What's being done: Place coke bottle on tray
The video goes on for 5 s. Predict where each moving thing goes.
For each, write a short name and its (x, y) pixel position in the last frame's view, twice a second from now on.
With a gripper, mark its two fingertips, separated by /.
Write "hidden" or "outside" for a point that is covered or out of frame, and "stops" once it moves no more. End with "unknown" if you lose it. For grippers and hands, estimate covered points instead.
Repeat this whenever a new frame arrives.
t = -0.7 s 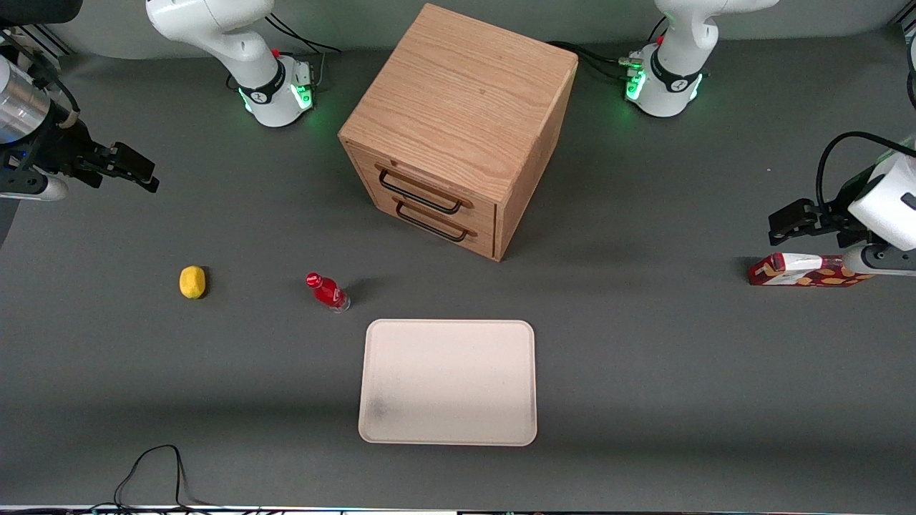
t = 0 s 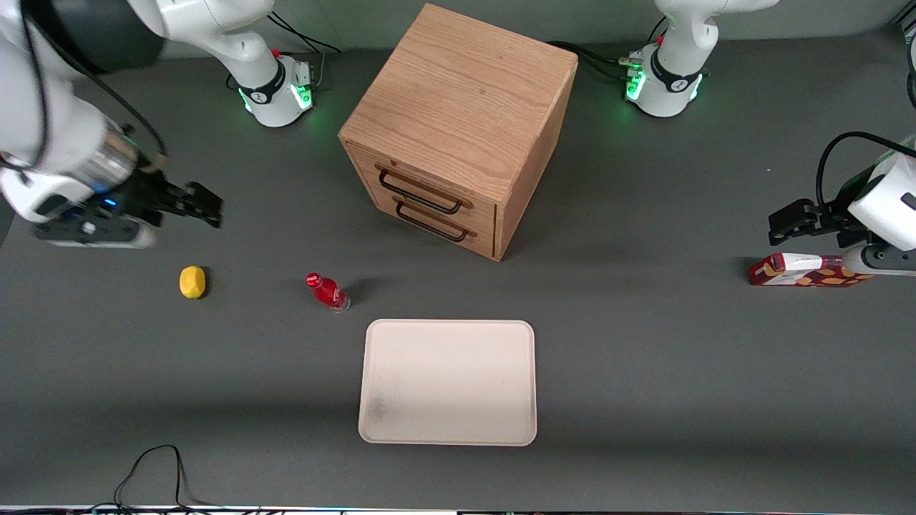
red coke bottle: (328, 292) (328, 292) (328, 292) (328, 292) (321, 295) (309, 300) (297, 306) (324, 349) (357, 394) (369, 409) (370, 411)
gripper: (164, 222)/(218, 223) (256, 280)/(303, 278) (295, 286)/(336, 284) (303, 287)/(336, 285) (314, 288)/(328, 288) (302, 291)/(318, 290) (263, 288)/(282, 287) (306, 349)/(324, 346) (339, 393)/(356, 389) (352, 401)/(368, 397) (342, 406)/(380, 397)

